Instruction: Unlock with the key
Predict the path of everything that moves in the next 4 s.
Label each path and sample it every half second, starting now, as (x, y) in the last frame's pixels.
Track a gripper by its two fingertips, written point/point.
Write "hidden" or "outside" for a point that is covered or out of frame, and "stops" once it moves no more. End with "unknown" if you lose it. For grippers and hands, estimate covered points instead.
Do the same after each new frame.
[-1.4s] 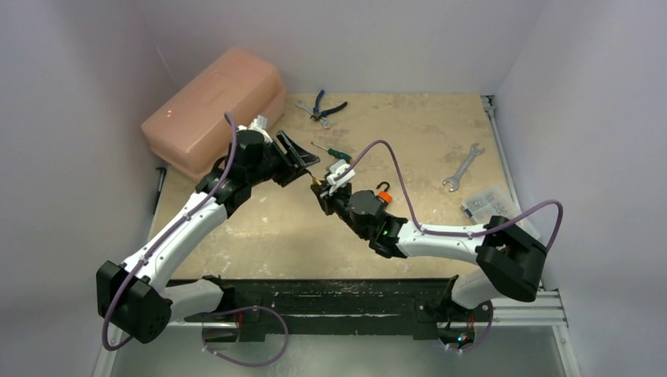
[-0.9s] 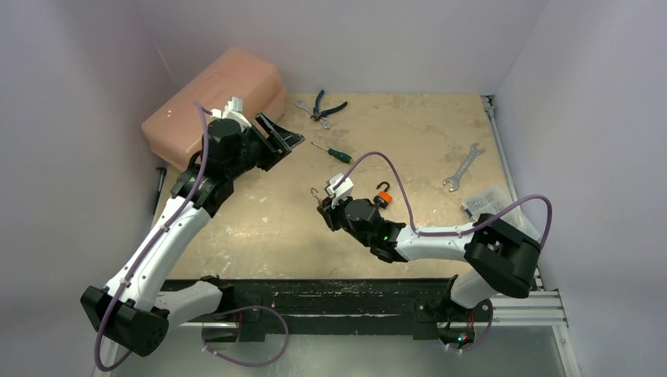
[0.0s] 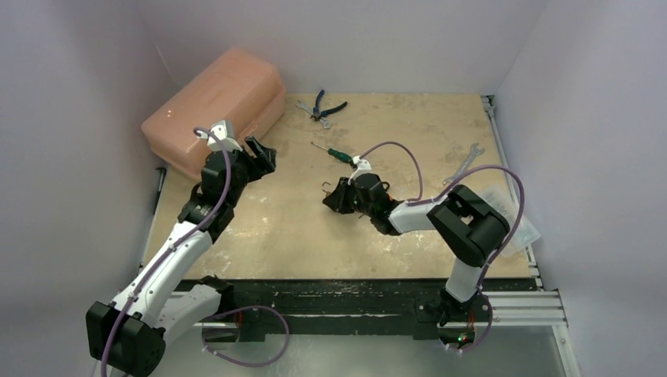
robot's right gripper: (324, 200)/(328, 200) (320, 197)/(324, 198) (314, 194)/(324, 198) (313, 191)/(332, 197) (321, 190)/(344, 195) (337, 190)/(364, 192) (359, 143)/(389, 141) (405, 144)/(436, 144) (414, 176)/(441, 180)

